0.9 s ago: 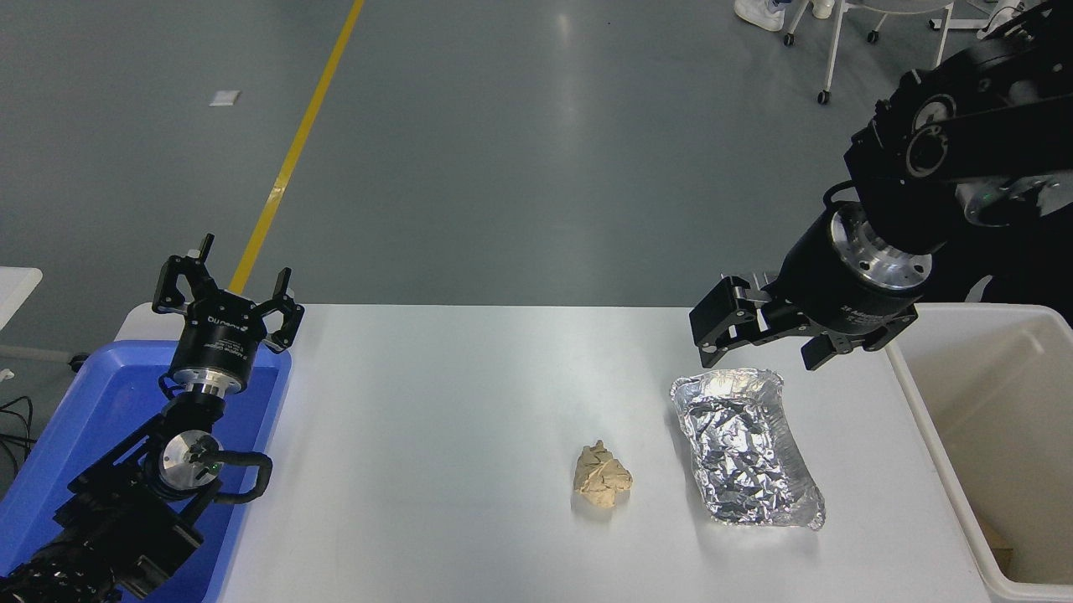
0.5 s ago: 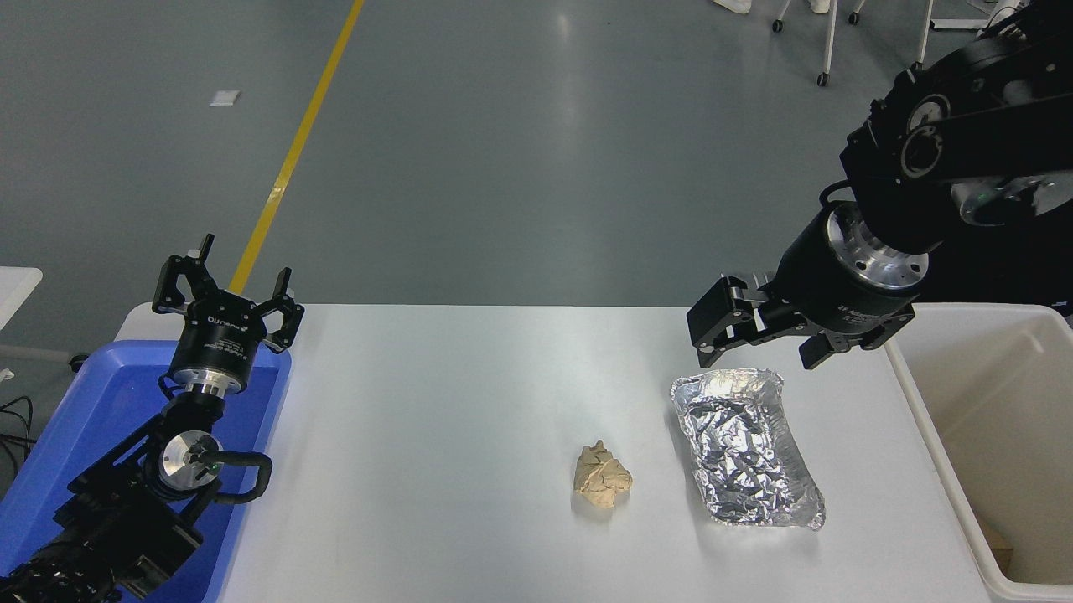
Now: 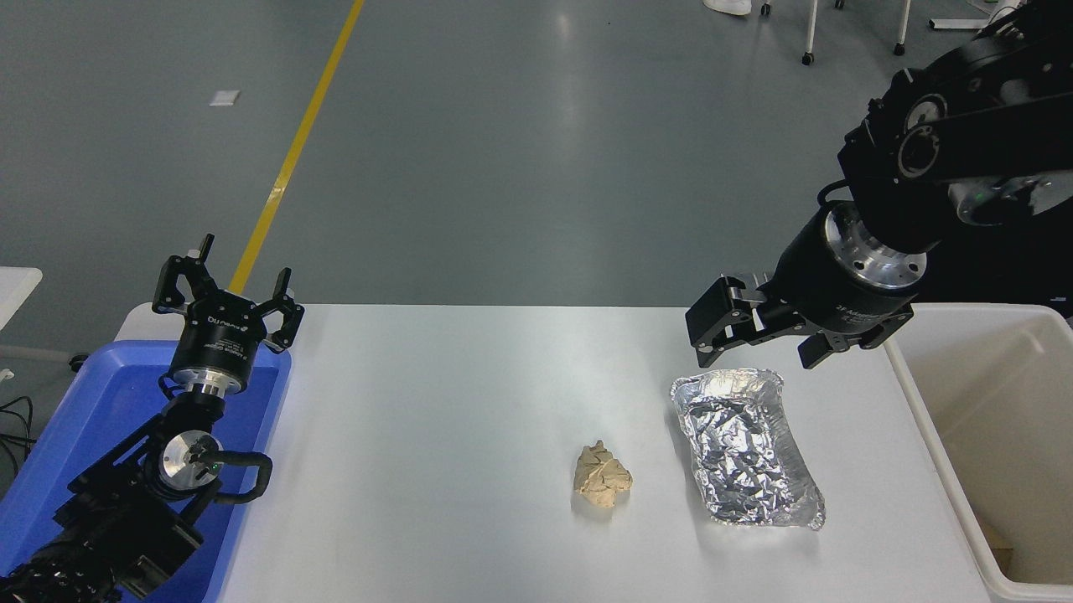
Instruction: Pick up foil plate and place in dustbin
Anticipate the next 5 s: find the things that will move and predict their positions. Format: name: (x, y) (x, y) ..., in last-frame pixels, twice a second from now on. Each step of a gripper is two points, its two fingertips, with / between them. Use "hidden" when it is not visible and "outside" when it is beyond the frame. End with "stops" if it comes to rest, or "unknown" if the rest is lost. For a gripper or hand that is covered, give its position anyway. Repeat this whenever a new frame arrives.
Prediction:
crinkled foil plate: (746, 449) (746, 449) (746, 449) (746, 449) (746, 449) (746, 449) (746, 449) (746, 449) (747, 448) (751, 446) (753, 408)
robot's right gripper: (708, 355)/(803, 357) (701, 366)/(796, 364) (703, 364)/(795, 366) (708, 353)/(799, 359) (760, 355)/(849, 367) (801, 376)/(878, 393) (785, 406)/(855, 419) (774, 427)/(842, 442) (777, 442)/(821, 452) (795, 453)/(795, 453) (799, 422)/(799, 422)

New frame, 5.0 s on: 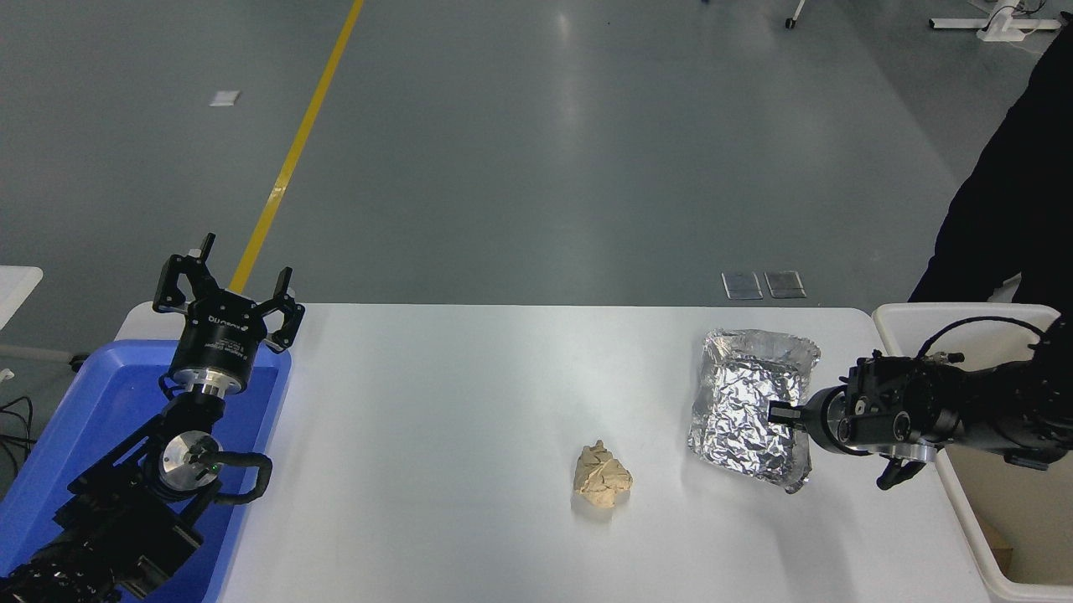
crinkled foil plate: (753, 407) (783, 311) (816, 195) (849, 165) (999, 203) (1063, 283) (1051, 375) (1027, 448) hidden hidden hidden
robot's right gripper: (800, 421)/(800, 421) (832, 332)/(832, 332) (867, 224)/(867, 224) (903, 191)/(903, 191) (1057, 231)/(1057, 231) outside outside outside outside (911, 196)/(956, 247) (716, 227)/(784, 251)

